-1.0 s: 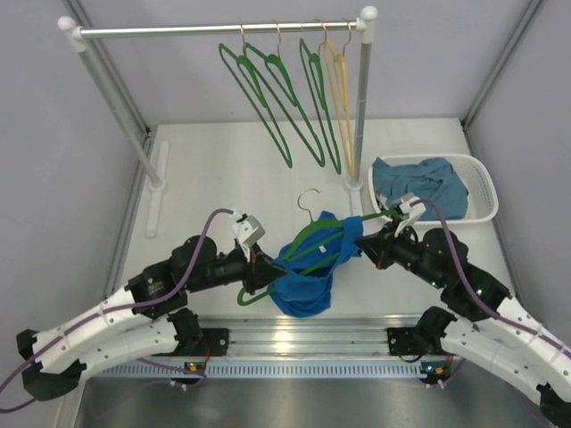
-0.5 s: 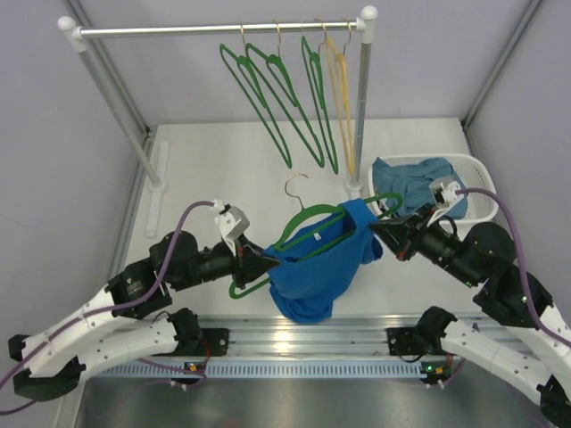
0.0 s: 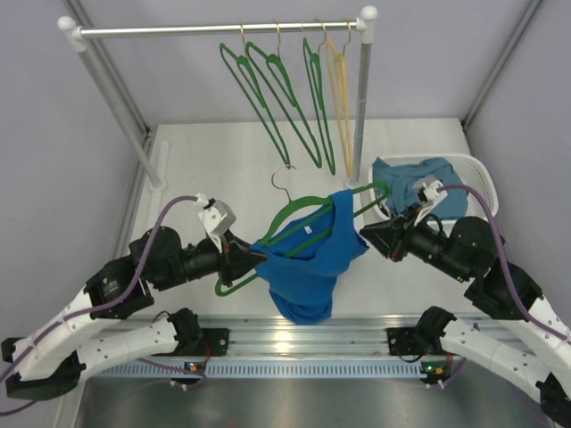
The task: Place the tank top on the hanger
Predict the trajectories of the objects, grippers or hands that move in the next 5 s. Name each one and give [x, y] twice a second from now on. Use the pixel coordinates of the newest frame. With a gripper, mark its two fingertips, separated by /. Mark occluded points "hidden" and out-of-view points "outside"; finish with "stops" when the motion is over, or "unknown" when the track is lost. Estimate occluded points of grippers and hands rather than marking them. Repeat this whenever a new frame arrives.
blue tank top: [310, 259] [293, 264] [278, 261] [271, 250] [236, 196] [209, 169] [192, 158] [183, 158] [182, 162] [181, 159] [179, 155]
green hanger with gold hook: [299, 230] [272, 232] [243, 227] [225, 201] [192, 144] [173, 113] [151, 98] [140, 98] stops
robot's left gripper: [265, 252]/[266, 254] [245, 262]/[246, 264] [224, 252]/[226, 252] [216, 222]/[218, 222] [182, 167]/[184, 167] [163, 132]/[165, 132] [140, 119]/[142, 119] [132, 118]/[134, 117] [134, 125]/[136, 125] [121, 128]/[139, 125] [117, 124]/[145, 119]
robot's right gripper: [360, 229]/[363, 227] [358, 230]/[368, 224] [359, 228]/[369, 223] [355, 229]/[364, 224] [350, 222]/[358, 217] [345, 215]/[353, 210] [337, 211]/[345, 207] [334, 213]/[342, 208] [334, 212]/[341, 208] [331, 213]/[339, 208] [329, 217]/[343, 209]

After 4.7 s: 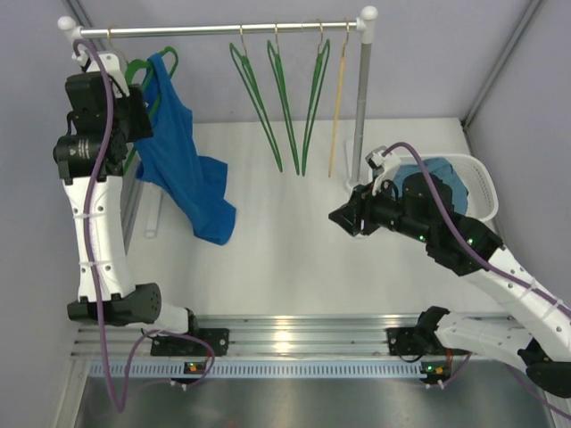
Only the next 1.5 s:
robot's left gripper: [113, 126]/[141, 122] [152, 151]/[175, 148] [208, 222]/[222, 221] [215, 233]/[229, 233]
robot's right gripper: [330, 214]/[340, 208] [331, 220]/[348, 210] [342, 235]/[368, 224] [349, 240]/[377, 232]

